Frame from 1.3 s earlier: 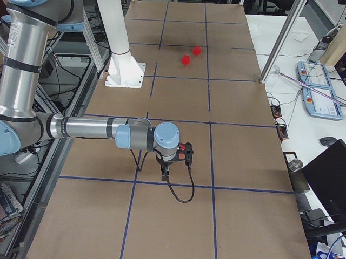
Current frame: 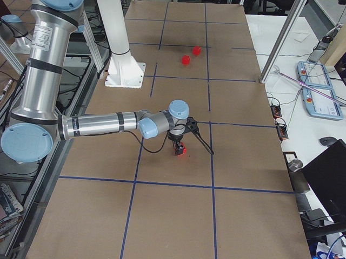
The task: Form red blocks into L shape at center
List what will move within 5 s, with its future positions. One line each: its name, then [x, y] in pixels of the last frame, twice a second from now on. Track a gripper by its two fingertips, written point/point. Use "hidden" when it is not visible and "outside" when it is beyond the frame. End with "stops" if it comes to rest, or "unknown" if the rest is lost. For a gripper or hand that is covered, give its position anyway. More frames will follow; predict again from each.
red block: [181, 149] [181, 149] [181, 149] [181, 149] [181, 147] [182, 124] [182, 97] [180, 81] [179, 75] stops
robot's right gripper: [171, 138]/[178, 151] [175, 137]/[181, 150] [177, 139]/[183, 152] [176, 142]/[182, 155] [176, 143]/[181, 153] [181, 122]/[184, 129] [179, 91]/[180, 97] [177, 74]/[177, 80] [179, 70]/[178, 76] stops

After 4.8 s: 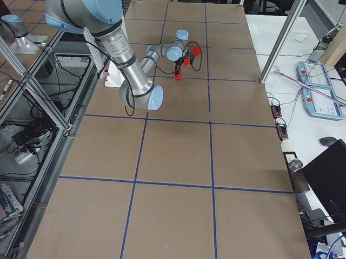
robot's left gripper: outside/[188, 1] outside/[188, 1] outside/[188, 1] outside/[188, 1] outside/[189, 1] [194, 6]/[190, 10] [192, 24]/[187, 27] [184, 42]/[179, 47] [184, 53]/[179, 58] [186, 55]/[182, 61] [187, 57]/[183, 62]
robot's right gripper: [177, 72]/[176, 77] [176, 72]/[176, 77] [176, 73]/[175, 78] [176, 72]/[175, 78] [178, 67]/[177, 76] [177, 69]/[177, 79] [174, 72]/[173, 82] stops

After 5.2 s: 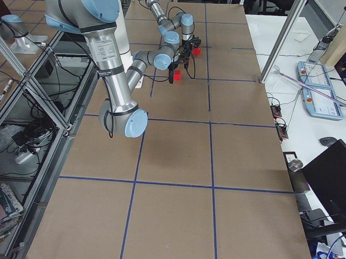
red block: [186, 60] [186, 64] [186, 68] [186, 72] [184, 73] [183, 75] stops
robot's left gripper: [188, 58]/[184, 63] [189, 60]/[186, 63] [192, 64]/[191, 68] [188, 69]/[188, 74] [184, 71]/[184, 76] [183, 72]/[183, 77] [183, 73]/[183, 78] [183, 73]/[182, 78] [182, 73]/[182, 78] [182, 73]/[182, 79] [185, 69]/[185, 76]

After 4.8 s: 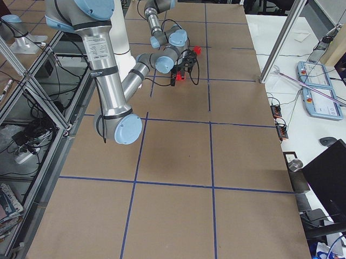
robot's left gripper: [183, 71]/[183, 78] [189, 60]/[187, 67] [199, 44]/[195, 51] [202, 39]/[197, 45] [202, 42]/[197, 47] [200, 44]/[195, 49] [197, 48]/[193, 52] [199, 49]/[194, 53] [199, 50]/[197, 54] [200, 49]/[199, 53] [192, 54]/[195, 57]
robot's right gripper: [174, 74]/[173, 85] [174, 75]/[172, 86] [172, 77]/[170, 88] stops

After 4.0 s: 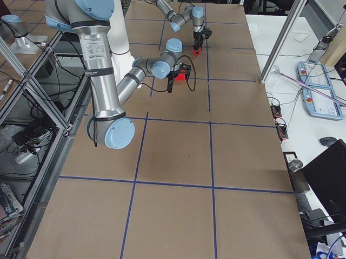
red block: [197, 51] [195, 53] [193, 54] [185, 60] [184, 63] [183, 65] [183, 67] [183, 69] stops
robot's left gripper: [199, 50]/[197, 54] [200, 49]/[199, 53] [192, 54]/[195, 57] [183, 60]/[189, 61] [178, 62]/[185, 63] [177, 63]/[183, 64] [178, 65]/[184, 65] [178, 67]/[185, 67] stops

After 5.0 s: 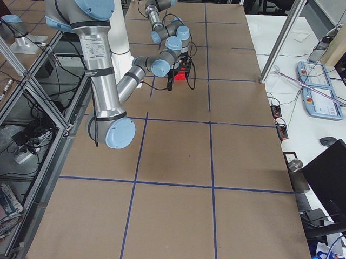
robot's left gripper: [178, 68]/[185, 68] [178, 69]/[185, 69] [178, 69]/[185, 69] [175, 69]/[187, 69] [174, 66]/[186, 67] [172, 52]/[182, 55] [176, 33]/[183, 38] [181, 14]/[183, 20] [185, 2]/[184, 8] outside outside
robot's right gripper: [172, 79]/[170, 90] [172, 79]/[170, 90] [172, 79]/[170, 90] [172, 79]/[170, 90] [172, 78]/[170, 89] [177, 82]/[174, 93] [183, 94]/[180, 106] [187, 114]/[186, 128] [186, 139]/[187, 156] [181, 150]/[181, 168] [179, 151]/[178, 169]

